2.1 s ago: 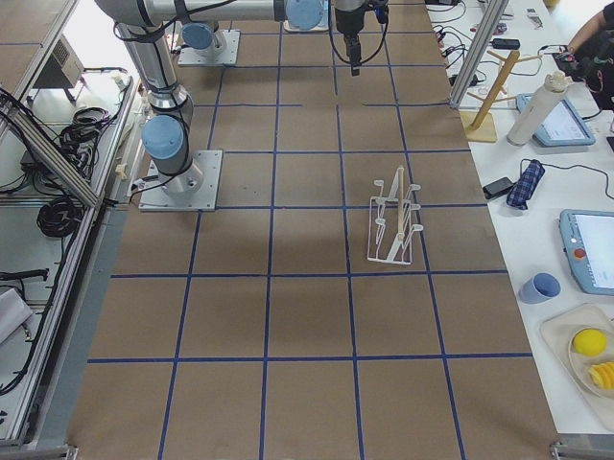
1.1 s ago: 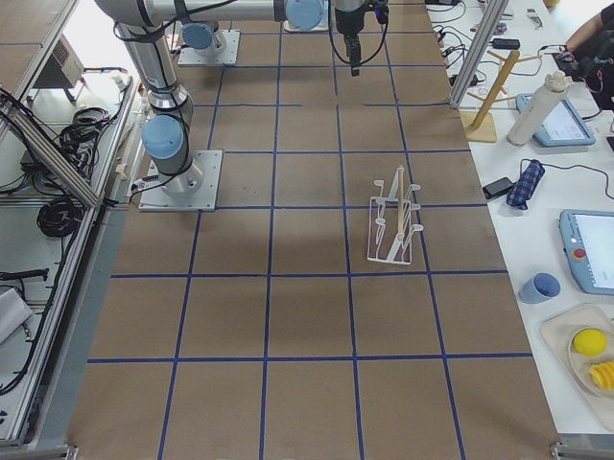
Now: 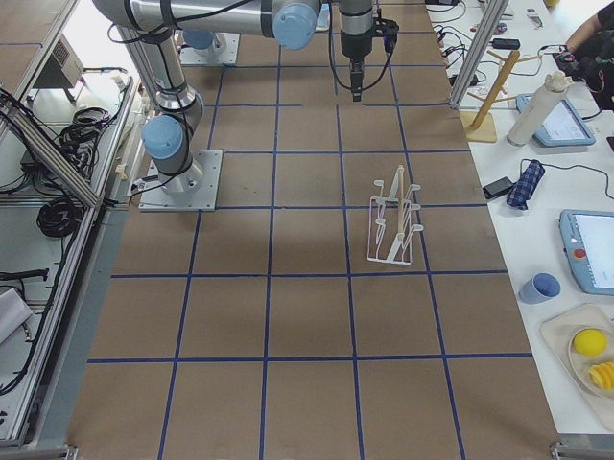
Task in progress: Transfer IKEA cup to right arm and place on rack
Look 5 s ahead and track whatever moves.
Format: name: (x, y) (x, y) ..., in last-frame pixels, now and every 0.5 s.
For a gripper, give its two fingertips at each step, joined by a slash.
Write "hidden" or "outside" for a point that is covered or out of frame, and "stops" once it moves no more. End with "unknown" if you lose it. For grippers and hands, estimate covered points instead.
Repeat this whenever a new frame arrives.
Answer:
robot's left gripper: outside outside outside outside outside outside/(322, 3) (331, 1)/(322, 7) (328, 7)/(324, 10) (329, 7)/(329, 7) outside outside
robot's right gripper: (358, 83)/(357, 104) (353, 112)/(345, 134) (349, 126)/(335, 149) (346, 130)/(328, 157) (349, 117)/(330, 144) (351, 96)/(332, 124) (364, 52)/(349, 82) (365, 7)/(354, 40) outside/(350, 23) outside/(342, 6) outside

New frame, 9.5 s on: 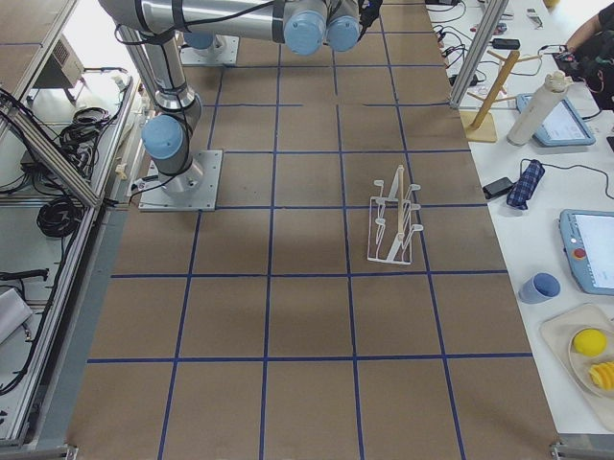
light blue cup: hidden hidden hidden hidden hidden (353, 114) (371, 148) (377, 165) (377, 170) (377, 175) (378, 181)
robot's right gripper: outside outside outside (333, 9)/(328, 30) (341, 62)/(340, 80) (366, 108)/(369, 122) (381, 140)/(385, 154) (384, 152)/(388, 165) (383, 155)/(387, 169) (383, 161)/(387, 175) (384, 161)/(389, 178)

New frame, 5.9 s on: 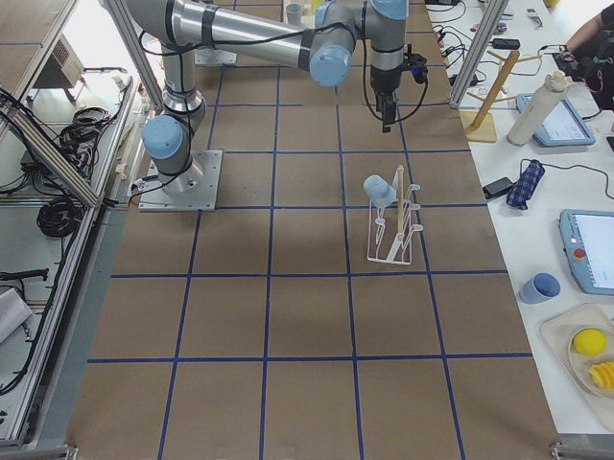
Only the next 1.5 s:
robot's right gripper: (381, 117)/(387, 136) (357, 65)/(361, 83) (342, 46)/(346, 63) (337, 46)/(340, 63)

